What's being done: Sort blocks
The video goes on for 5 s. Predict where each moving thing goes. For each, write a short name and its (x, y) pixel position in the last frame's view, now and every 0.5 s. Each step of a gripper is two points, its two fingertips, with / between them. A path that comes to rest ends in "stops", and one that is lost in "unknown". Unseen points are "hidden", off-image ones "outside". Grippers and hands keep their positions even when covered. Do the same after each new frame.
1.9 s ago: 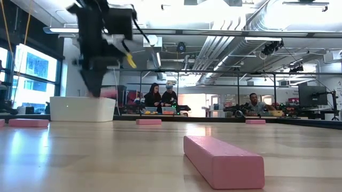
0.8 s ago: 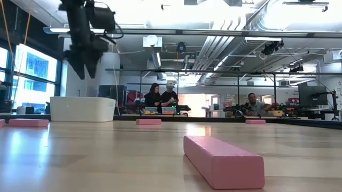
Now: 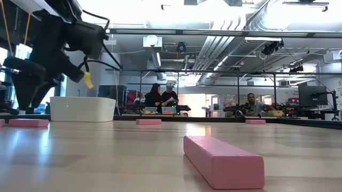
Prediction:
pink block: (28, 123) (28, 123) (62, 111) (86, 90) (87, 78) hidden hidden hidden hidden hidden hidden
robot's left gripper: (34, 106)/(23, 108) (30, 122)/(16, 126) (44, 123)/(42, 123) (107, 71)/(108, 71) (85, 76)/(92, 77) (84, 77)/(98, 74) (34, 96)/(58, 91) (14, 99)/(41, 99) outside outside outside

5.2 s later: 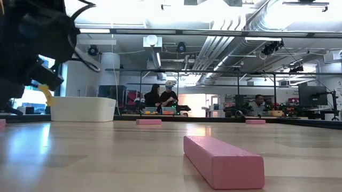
pink block: (2, 123) (107, 129) (111, 129) (113, 128) (110, 126) (108, 125) (102, 116) (88, 92) hidden hidden hidden
robot's left gripper: outside (120, 108)/(120, 108) (135, 85)/(135, 85) (123, 81)/(107, 73) (128, 118)/(116, 119) (118, 133)/(98, 135) (102, 131)/(100, 131) (102, 80)/(103, 80) (88, 77)/(94, 78) (128, 58)/(134, 45) (117, 8)/outside

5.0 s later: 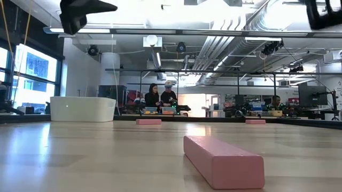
pink block: (223, 162) (223, 162) (223, 162) (222, 155) (210, 102) (179, 3) (174, 8) (168, 9) (162, 10) (146, 23) (101, 76)
robot's left gripper: (117, 8)/outside (122, 9)/outside (121, 4)/outside outside outside outside (159, 6)/(154, 17) (173, 7)/(168, 18) (171, 11)/(171, 12) (150, 32)/(149, 33) (94, 79)/(95, 80)
robot's right gripper: outside (181, 80)/(238, 107) (207, 134)/(260, 138) (211, 162)/(252, 164) (211, 77)/(212, 78) (185, 11)/(185, 11) (176, 10)/(176, 10) (176, 12)/(176, 12) (173, 0)/(174, 7) outside/(178, 1) outside/(190, 13)

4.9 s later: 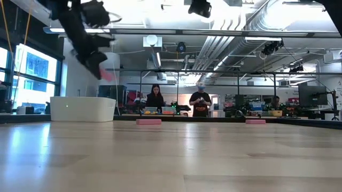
pink block: (103, 74) (94, 85) hidden hidden hidden hidden hidden hidden hidden hidden hidden
pink block: (149, 122) (149, 122) (149, 122) (149, 122) (149, 122) (149, 122) (146, 122) (149, 94) (152, 66) (155, 38) (162, 36)
robot's left gripper: (99, 76)/(100, 77) (89, 86)/(89, 86) (84, 87)/(91, 87) (134, 62)/(139, 58) (145, 91)/(149, 90) (144, 117)/(150, 117) (141, 121)/(142, 121) (161, 45)/(161, 45) (157, 54)/(157, 54) (151, 43)/(151, 42) (159, 40)/(159, 40)
robot's right gripper: outside/(190, 12) (198, 3)/(196, 16) outside/(204, 10) outside (279, 17)/(283, 27) (264, 28)/(269, 45) (242, 8)/(245, 28) (197, 2)/(200, 20) (160, 25)/(168, 42) (162, 27)/(170, 42) (163, 31)/(170, 44)

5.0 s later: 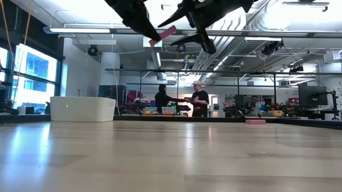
pink block: (162, 36) (163, 37) (163, 34) (132, 42) hidden hidden hidden hidden hidden hidden hidden
robot's left gripper: (159, 40)/(159, 40) (159, 39)/(159, 38) (138, 45)/(135, 44) (108, 22)/(111, 15) (99, 2)/outside (103, 4)/outside outside outside outside stops
robot's right gripper: (163, 31)/(170, 44) (166, 37)/(167, 38) (168, 36)/(168, 36) (140, 41)/(140, 41) (106, 58)/(106, 58) (104, 81)/(106, 83) (97, 64)/(104, 78) (164, 64)/(173, 68) (242, 85)/(254, 88) (256, 106)/(256, 106) (254, 114)/(254, 114)

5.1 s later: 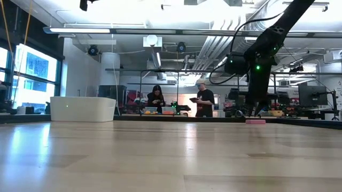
pink block: (255, 122) (254, 122) (237, 122) (207, 125) (198, 125) (195, 126) (192, 126) (181, 125) (158, 124) (152, 124) (151, 124)
robot's left gripper: outside outside outside (134, 10)/outside (154, 38)/(157, 28) (181, 83)/(175, 82) (203, 114)/(195, 115) (188, 124)/(180, 125) (174, 119)/(169, 118) (159, 110)/(160, 104) (146, 118)/(156, 114)
robot's right gripper: (254, 116)/(254, 116) (251, 121)/(251, 121) (240, 125)/(240, 125) (213, 124)/(213, 124) (201, 119)/(201, 119) (218, 57)/(218, 57) (219, 38)/(219, 38) (221, 41)/(221, 41) (221, 42)/(221, 42) (223, 46)/(223, 46) (223, 51)/(223, 51)

